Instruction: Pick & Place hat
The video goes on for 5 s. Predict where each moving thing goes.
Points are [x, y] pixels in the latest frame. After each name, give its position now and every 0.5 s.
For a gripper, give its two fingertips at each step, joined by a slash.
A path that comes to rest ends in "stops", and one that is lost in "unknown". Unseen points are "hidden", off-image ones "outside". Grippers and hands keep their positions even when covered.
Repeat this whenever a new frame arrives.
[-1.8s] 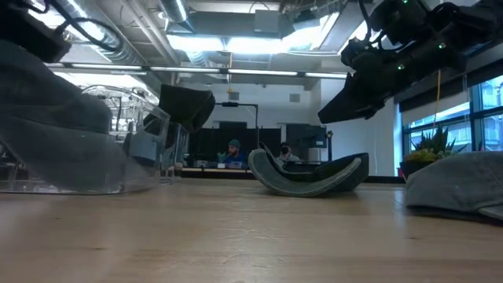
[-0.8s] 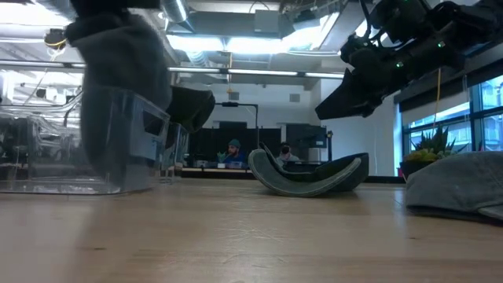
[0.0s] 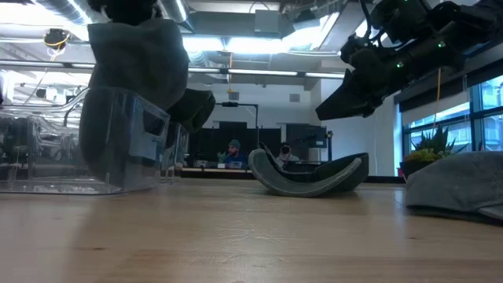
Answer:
gray baseball cap: [134, 94] [138, 96] [127, 94] [43, 136] stops
dark green baseball cap: [171, 119] [171, 119] [171, 119] [171, 119] [171, 119] [171, 119] [171, 119] [164, 123] [143, 130] [132, 153] [132, 153]
robot's left gripper: [162, 68]/[158, 69] [183, 53]/[182, 53] [202, 45]/[203, 44] [53, 71]/[48, 65] [18, 93]/[10, 92] [160, 67]/[159, 66] [242, 68]/[244, 69] [218, 106]/[216, 110] [161, 91]/[158, 95] [162, 88]/[160, 91] [179, 98]/[179, 99]

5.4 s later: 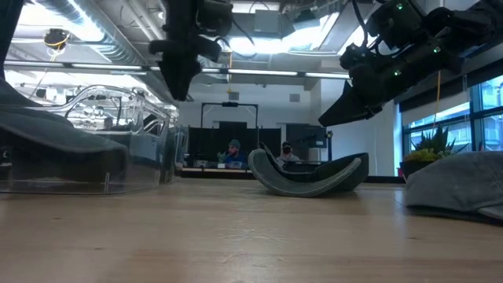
dark green baseball cap: [132, 153] [132, 153] [134, 153] [135, 153] [141, 136] [146, 116] [138, 123] [130, 129] [123, 131] stops
clear plastic bin: [122, 151] [122, 151] [123, 151] [124, 151] [126, 151] [131, 151] [134, 151] [138, 152] stops
robot's left gripper: [182, 101]/[176, 100] [183, 127]/[171, 126] [177, 137]/[165, 136] [173, 141]/[165, 141] [161, 126]/[161, 126] [189, 57]/[189, 57] [165, 89]/[165, 89] [134, 104]/[133, 104] [112, 102]/[107, 102] [109, 84]/[102, 86] [164, 88]/[161, 85]
robot's right gripper: [320, 122]/[323, 124] [321, 124]/[324, 125] [322, 124]/[324, 125] [322, 125]/[325, 126] [322, 124]/[324, 126] [318, 118]/[321, 121] [316, 116]/[320, 120] [313, 110]/[317, 114] stops

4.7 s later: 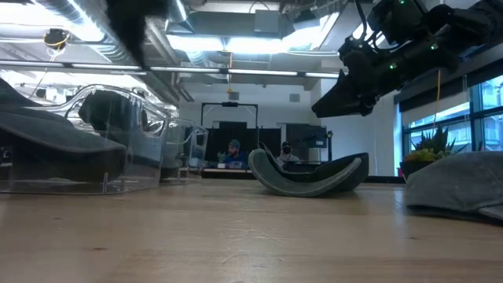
gray baseball cap: [481, 189] [481, 189] [481, 189] [481, 189] [481, 189] [481, 189] [478, 189] [466, 189] [463, 187] [454, 186] [434, 171]
robot's left gripper: [144, 71]/[143, 70] [151, 111]/[147, 110] [113, 116]/[108, 118] [160, 88]/[161, 87] [230, 55]/[233, 50] [234, 50]/[236, 44] stops
robot's right gripper: [313, 110]/[317, 115] [314, 111]/[318, 116] [314, 111]/[318, 116] [316, 113]/[317, 117] [367, 112]/[363, 120] [476, 124]/[451, 135] outside/[479, 196] outside/[479, 182] outside/[484, 217] [464, 216]/[458, 213] [397, 163]/[397, 163]

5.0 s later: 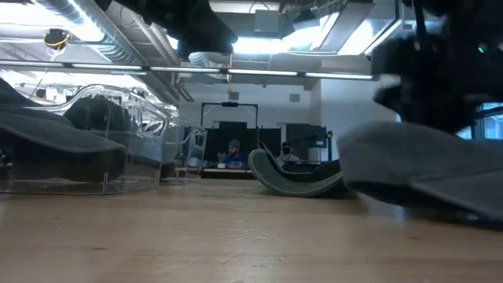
gray baseball cap: [434, 171] [356, 137] [288, 126] [276, 112] [244, 94] [237, 87] [235, 83] [222, 63] [177, 35] [134, 9] [111, 26]
robot's left gripper: [235, 49]/[237, 41] [240, 34]/[242, 22] [241, 38]/[242, 20] [240, 44]/[243, 22] [244, 43]/[247, 25] [250, 32]/[252, 16] [251, 23]/[251, 22] [244, 7]/[244, 7] outside outside outside
robot's right gripper: [397, 163]/[397, 163] [317, 91]/[317, 91] [285, 75]/[285, 75] [275, 66]/[275, 65] [262, 51]/[262, 51] [256, 44]/[256, 44] [256, 43]/[256, 43] [268, 32]/[271, 32] [318, 38]/[322, 39] stops

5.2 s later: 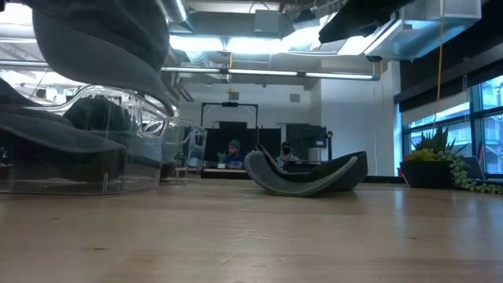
gray baseball cap: [102, 33] [93, 50] [81, 69] [70, 88] [69, 91] [76, 91] [82, 91] [80, 93] [76, 98] [74, 95] [73, 80]
robot's left gripper: outside outside outside [109, 19]/[112, 16] [63, 35]/[73, 28] [119, 5]/outside [178, 25]/[154, 16] [172, 69]/[137, 59] [144, 83]/[113, 76] [126, 81]/[125, 81] [144, 33]/[144, 33]
robot's right gripper: [320, 36]/[320, 41] [320, 36]/[320, 41] [320, 37]/[320, 41] [321, 38]/[320, 40] [320, 38]/[320, 41] [320, 38]/[320, 42] [315, 49]/[317, 54] [310, 73]/[312, 75] [307, 70]/[310, 72] stops

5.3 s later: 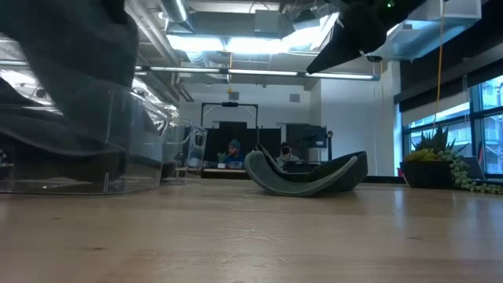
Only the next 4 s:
gray baseball cap: [72, 71] [53, 101] [46, 103] [41, 115] stops
robot's left gripper: [120, 26]/[121, 26] [67, 70]/[67, 70] [52, 61]/[52, 61] [24, 96]/[24, 96] [39, 84]/[39, 84] [98, 57]/[101, 55] [189, 63]/[193, 60] [216, 66]/[219, 64] [212, 70]/[214, 67]
robot's right gripper: [308, 72]/[309, 71] [308, 72]/[309, 71] [308, 72]/[309, 72] [308, 72]/[309, 72] [308, 72]/[309, 71] [313, 77]/[315, 79] [356, 115]/[366, 120] [356, 161]/[370, 164] [335, 145]/[353, 154]

